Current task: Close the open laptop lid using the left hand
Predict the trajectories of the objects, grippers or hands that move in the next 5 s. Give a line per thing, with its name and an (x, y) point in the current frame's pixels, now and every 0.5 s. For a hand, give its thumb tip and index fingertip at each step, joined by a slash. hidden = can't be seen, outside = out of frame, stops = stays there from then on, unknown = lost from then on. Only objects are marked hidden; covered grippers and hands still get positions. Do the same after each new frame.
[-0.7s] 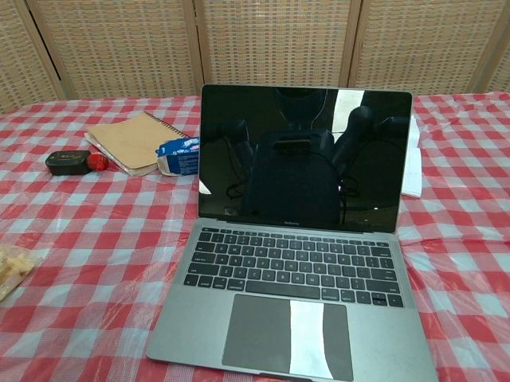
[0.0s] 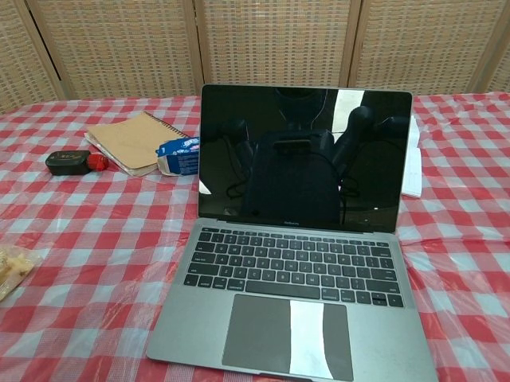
left robot hand: outside outside outside (6, 14)/(66, 14) (66, 9)/(124, 16) (164, 5)/(215, 25) (243, 29)/(280, 56) (292, 54)/(321, 87) (304, 51)/(321, 99) (309, 45)/(325, 98) (313, 44)/(332, 103)

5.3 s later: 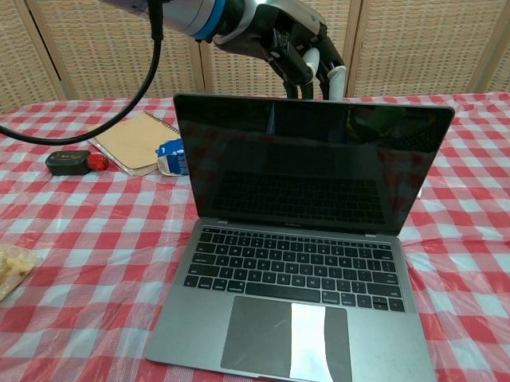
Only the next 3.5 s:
gray laptop: (300, 233) (299, 245) (299, 275) (298, 300) (295, 305) stops
left robot hand: (314, 49)/(334, 112) (300, 70)/(321, 140) (277, 124)/(298, 197) (252, 188)/(267, 260) (248, 224)/(262, 294) (249, 252)/(262, 322) (243, 237)/(271, 279) (240, 182)/(294, 123)

